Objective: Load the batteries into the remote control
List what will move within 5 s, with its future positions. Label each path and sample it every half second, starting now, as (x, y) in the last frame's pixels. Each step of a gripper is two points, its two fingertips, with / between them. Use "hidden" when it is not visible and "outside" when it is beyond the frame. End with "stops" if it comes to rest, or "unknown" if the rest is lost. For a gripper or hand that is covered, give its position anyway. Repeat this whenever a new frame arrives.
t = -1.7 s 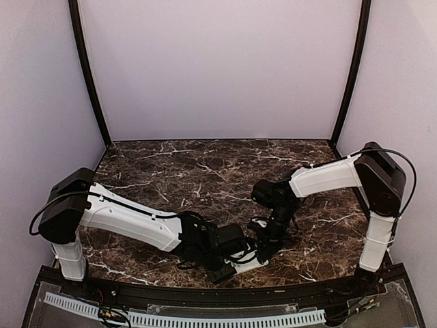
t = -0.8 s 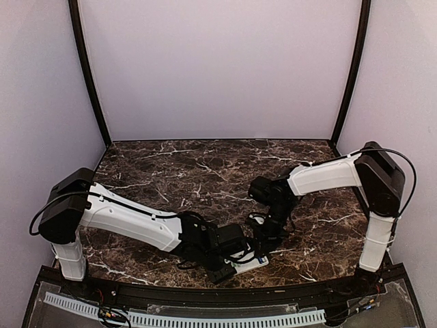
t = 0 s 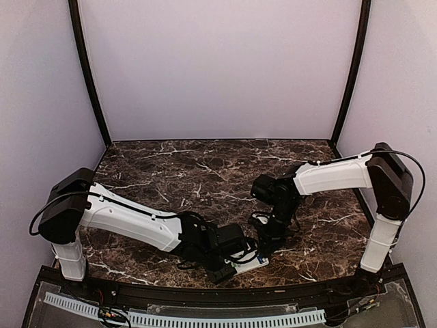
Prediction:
robot's left gripper: (221, 263)/(229, 278) (221, 263)/(229, 278) (221, 263)/(229, 278) (221, 263)/(229, 278) (221, 264)/(229, 278) (221, 261)/(232, 282) (210, 255)/(222, 277) (200, 234)/(215, 255) (194, 226)/(212, 245) (195, 221)/(214, 239) (195, 221)/(214, 239)
robot's right gripper: (261, 257)/(264, 256) (262, 260)/(264, 260) (261, 261)/(263, 261) (262, 262)/(262, 262) (259, 255)/(259, 255) (255, 240)/(262, 237) (251, 247)/(258, 241) (256, 245)/(257, 244) (252, 231)/(253, 230) (261, 181)/(261, 180) (255, 172)/(256, 172)

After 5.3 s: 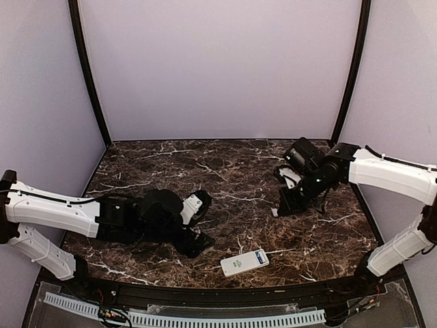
white remote control: (244, 262) (244, 262) (244, 262) (245, 262) (245, 261) (238, 253) (225, 238) (214, 236) (206, 236) (201, 239) (195, 247)
small blue battery: (259, 258) (259, 258) (259, 258) (260, 258) (260, 257) (254, 249) (241, 234) (229, 231) (219, 230) (213, 232) (207, 239)
robot's left gripper: (195, 224)/(214, 242) (197, 231)/(214, 250) (219, 258)/(229, 284) (220, 256)/(229, 276) (225, 260)/(230, 275) (215, 251)/(221, 268) (202, 231)/(207, 250) (191, 235)/(198, 252) (182, 235)/(192, 251) (176, 247)/(189, 260) (173, 252)/(186, 265)
robot's right gripper: (279, 213)/(280, 212) (288, 247)/(289, 246) (285, 246)/(286, 246) (283, 245)/(284, 244) (282, 244)/(283, 244) (282, 244)/(283, 244) (282, 244)/(283, 244) (273, 243)/(277, 242) (259, 210)/(266, 206) (269, 212)/(262, 198) (281, 237)/(268, 230)

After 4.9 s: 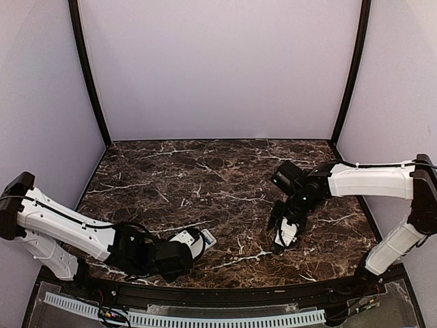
white remote control: (195, 247) (197, 248) (200, 248) (199, 249) (199, 251) (201, 255) (213, 263) (219, 270) stops
small blue battery: (207, 238) (210, 239) (212, 240) (211, 241) (211, 243) (214, 248) (227, 258) (233, 264) stops
robot's left gripper: (173, 252)/(185, 265) (176, 252)/(188, 265) (178, 252)/(190, 265) (177, 253)/(189, 266) (177, 254)/(189, 268) (180, 256)/(191, 270) (191, 263)/(200, 278) (198, 269)/(205, 285) stops
robot's right gripper: (281, 236)/(268, 229) (280, 240)/(267, 235) (282, 246)/(270, 242) (278, 242)/(271, 240) (277, 244)/(275, 244) (267, 238)/(266, 236) (256, 191)/(256, 189) (270, 236)/(272, 236) (276, 248)/(281, 246) stops

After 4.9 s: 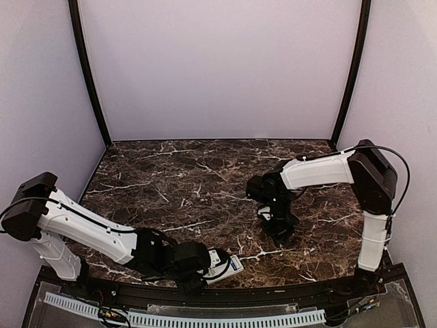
robot's right gripper: (277, 245)/(281, 243) (275, 242)/(276, 242) (236, 247)/(237, 247) (233, 253)/(234, 252) (236, 257)/(237, 257) (237, 259)/(238, 258) (236, 262)/(240, 259) (234, 252)/(238, 249) (231, 250)/(233, 248) (232, 251)/(234, 250) (234, 253)/(235, 252)

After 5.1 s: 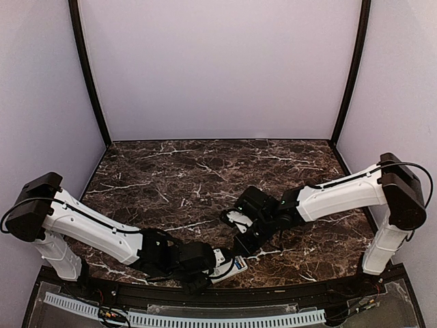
robot's left gripper: (202, 269)/(210, 285) (202, 269)/(210, 285) (202, 269)/(210, 284) (202, 269)/(210, 284) (202, 269)/(210, 284) (202, 267)/(211, 285) (206, 248)/(218, 274) (201, 244)/(214, 269) (201, 245)/(214, 270) stops
robot's right gripper: (234, 253)/(235, 253) (234, 255)/(235, 255) (236, 261)/(237, 260) (238, 257)/(238, 256) (242, 259)/(242, 259) (260, 202)/(265, 196) (282, 210)/(283, 202) (281, 213)/(281, 206) (279, 209)/(280, 202) (279, 213)/(279, 207) (278, 217)/(278, 213)

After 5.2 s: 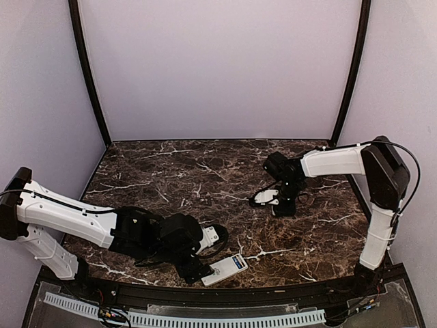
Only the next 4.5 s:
white battery cover: (280, 211) (279, 213) (250, 220) (228, 230) (223, 235) (221, 238) (216, 235) (208, 214) (207, 204) (206, 203)
robot's left gripper: (200, 248)/(212, 272) (199, 247)/(211, 272) (185, 201)/(194, 235) (208, 216)/(205, 243) (213, 218)/(212, 234) (215, 228)/(213, 237) (213, 233)/(213, 237) (201, 216)/(201, 220) (198, 203)/(199, 206) (199, 207)/(200, 210)
robot's right gripper: (278, 215)/(278, 215) (275, 217)/(275, 217) (243, 211)/(243, 211) (229, 235)/(229, 235) (224, 240)/(223, 240) (221, 240)/(221, 240) (222, 241)/(221, 241) (244, 199)/(241, 155) (220, 190)/(219, 164) (209, 204)/(205, 188)

